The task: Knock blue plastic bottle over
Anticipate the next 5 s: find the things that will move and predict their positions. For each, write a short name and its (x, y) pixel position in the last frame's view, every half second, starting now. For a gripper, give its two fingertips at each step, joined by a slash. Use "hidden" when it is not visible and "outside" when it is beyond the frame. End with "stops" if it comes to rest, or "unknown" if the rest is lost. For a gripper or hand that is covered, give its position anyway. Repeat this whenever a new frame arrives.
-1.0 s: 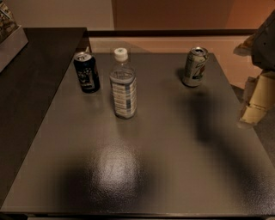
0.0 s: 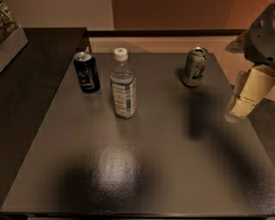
clear plastic bottle with white cap: (124, 86) (124, 86) (124, 86) (124, 86) (124, 86) (124, 86) (124, 86) (124, 87) (123, 87) (129, 80) (140, 70)
robot gripper: (231, 119)/(228, 48) (203, 108)/(209, 41) (175, 104)/(186, 40) (150, 101)/(164, 41) (134, 101)/(149, 45) (123, 102)/(138, 49) (116, 101)/(133, 53) (113, 98)/(127, 59) (115, 89)/(121, 71) (121, 82)/(126, 64) (132, 73)/(135, 56)

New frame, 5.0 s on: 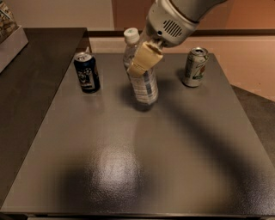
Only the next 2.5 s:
clear plastic bottle with white cap: (140, 70) (154, 80) (168, 89) (170, 95) (169, 99) (167, 101)
robot gripper: (132, 73)/(135, 56) (147, 84)/(149, 66) (162, 94)/(163, 75) (164, 102)/(165, 83) (163, 107)/(164, 88) (162, 110)/(162, 91)

